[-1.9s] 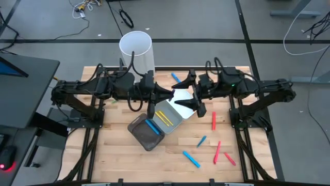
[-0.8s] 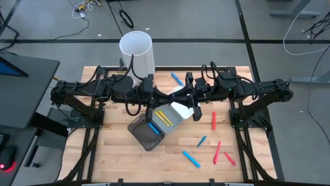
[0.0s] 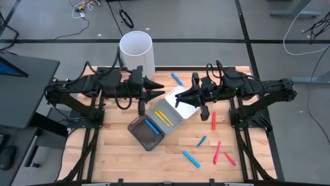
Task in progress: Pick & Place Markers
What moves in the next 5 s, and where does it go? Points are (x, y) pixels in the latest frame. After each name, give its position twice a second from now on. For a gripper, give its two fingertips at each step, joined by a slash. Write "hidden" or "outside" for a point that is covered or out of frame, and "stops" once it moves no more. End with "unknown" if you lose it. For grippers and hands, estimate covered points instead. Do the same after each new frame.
purple marker: (177, 101) (183, 98) (191, 99) (193, 101) (187, 101) (182, 102) (181, 103) (181, 104) (180, 106) stops
robot's left gripper: (164, 87)/(165, 92) (158, 88)/(159, 93) (158, 88)/(159, 93) (158, 88)/(159, 93) (158, 89)/(159, 94) stops
robot's right gripper: (176, 98)/(176, 97) (179, 91)/(179, 91) (188, 92)/(188, 92) (188, 96)/(189, 96) (182, 97)/(182, 97) (178, 98)/(178, 98) (177, 100)/(177, 100) (177, 102)/(177, 102) stops

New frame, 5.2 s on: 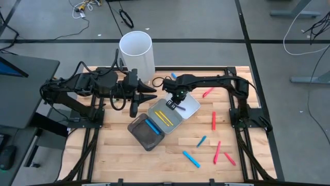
robot's left gripper: (156, 91)/(157, 96) (156, 91)/(157, 96) (157, 90)/(157, 95) (144, 85)/(146, 89) (119, 78)/(122, 82) (107, 73)/(110, 76) (101, 66)/(104, 69) (105, 65)/(108, 68) (104, 73)/(107, 76) (104, 85)/(106, 87) (108, 82)/(111, 84)
robot's right gripper: (176, 102)/(177, 101) (168, 97)/(170, 95) (161, 91)/(162, 89) (160, 94)/(160, 92) (159, 94)/(159, 92) (159, 94)/(160, 92) (160, 97)/(160, 95) stops

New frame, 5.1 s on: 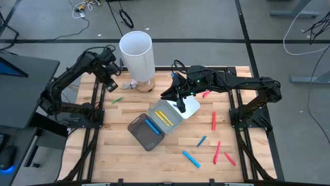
robot's left gripper: (109, 84)/(111, 86) (113, 93)/(115, 96) (117, 95)/(118, 98) (115, 97)/(117, 100) (119, 97)/(121, 99) (118, 97)/(119, 99) (119, 98)/(120, 101) (119, 100)/(120, 100) (116, 102)/(117, 103) (117, 100)/(118, 101) (121, 85)/(122, 86)

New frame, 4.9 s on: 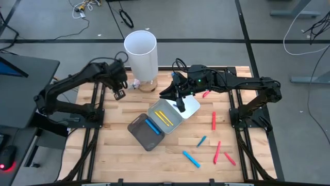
green marker: hidden hidden (124, 71) (129, 70) (142, 76) (155, 83) (160, 85) (165, 87) (169, 88) (174, 89) (184, 89)
robot's left gripper: (121, 88)/(121, 88) (122, 77)/(122, 78) (125, 69)/(125, 69) (129, 67)/(129, 68) (143, 71)/(143, 72) (160, 81)/(160, 82) (168, 83)/(168, 85) (168, 85)/(168, 86) (168, 83)/(168, 86) (163, 81)/(163, 89) (162, 84)/(162, 93)
robot's right gripper: (160, 97)/(160, 94) (160, 97)/(160, 94) (159, 95)/(158, 93) (159, 95)/(158, 87) (159, 93)/(158, 81) (168, 89)/(167, 77) (169, 94)/(167, 82) (166, 92)/(165, 87) (166, 91)/(166, 90) (174, 89)/(174, 88) (186, 92)/(186, 91)

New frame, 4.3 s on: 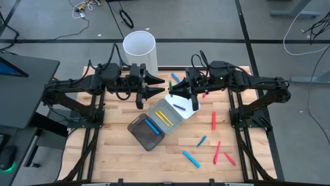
green marker: (171, 88) (180, 89) (190, 89) (195, 89) hidden hidden hidden hidden (181, 106) stops
robot's left gripper: (165, 81)/(165, 89) (162, 84)/(162, 92) stops
robot's right gripper: (169, 91)/(169, 90) (182, 89)/(182, 89) (192, 92)/(192, 92) (194, 94)/(194, 94) (188, 96)/(189, 96) (184, 98)/(184, 97) (184, 103)/(184, 102) (183, 106)/(184, 106) (182, 108)/(185, 104) (180, 105)/(182, 100) (170, 93)/(173, 89)

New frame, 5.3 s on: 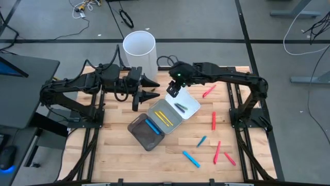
robot's right gripper: (170, 83)/(173, 78) (175, 77)/(179, 72) (178, 73)/(182, 68) (179, 70)/(183, 65) (181, 62)/(188, 57) (182, 56)/(187, 52) (181, 62)/(187, 58) (178, 70)/(184, 66) (177, 77)/(182, 73) (176, 83)/(181, 79) (176, 84)/(181, 80)

